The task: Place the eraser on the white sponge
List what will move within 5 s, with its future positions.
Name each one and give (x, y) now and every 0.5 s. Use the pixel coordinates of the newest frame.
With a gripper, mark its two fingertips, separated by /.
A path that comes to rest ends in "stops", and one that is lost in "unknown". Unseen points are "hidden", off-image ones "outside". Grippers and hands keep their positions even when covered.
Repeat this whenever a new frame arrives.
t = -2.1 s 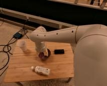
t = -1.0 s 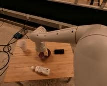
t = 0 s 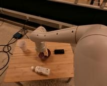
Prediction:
robot's right gripper: (38, 57)/(48, 56) (38, 57)/(48, 56) (38, 57)/(48, 56) (40, 57)/(50, 54) (48, 55)/(56, 50) (53, 55)/(59, 49) (56, 56)/(61, 49) (59, 56)/(63, 49) (59, 56)/(63, 49) (59, 56)/(63, 49) (60, 55)/(61, 47)

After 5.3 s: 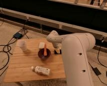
black rectangular eraser: (59, 52) (59, 52) (60, 52) (60, 51) (60, 51) (60, 51) (60, 51) (60, 48) (59, 44) (56, 40) (51, 38)
robot's right gripper: (58, 54)/(60, 47) (58, 55)/(58, 48) (59, 54)/(59, 47) (59, 54)/(59, 48) (59, 55)/(58, 48) (58, 55)/(58, 49) (59, 53)/(59, 51) (59, 49)/(59, 49) (58, 45)/(58, 44) (54, 41)/(54, 40) (50, 39)/(50, 38)

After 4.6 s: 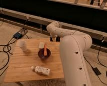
black rectangular eraser: (55, 39) (50, 37) (47, 37) (44, 38) (41, 39) (41, 41) (41, 42) (41, 43) stops
robot's right gripper: (54, 40)/(54, 40) (49, 39)/(49, 38) (46, 38)/(46, 37) (43, 38)/(43, 38) (41, 40)/(41, 40) (40, 43)/(40, 42) (40, 44)/(40, 43) (41, 46)/(40, 42) (42, 47)/(39, 40) (42, 47)/(39, 40) (43, 46)/(40, 39)

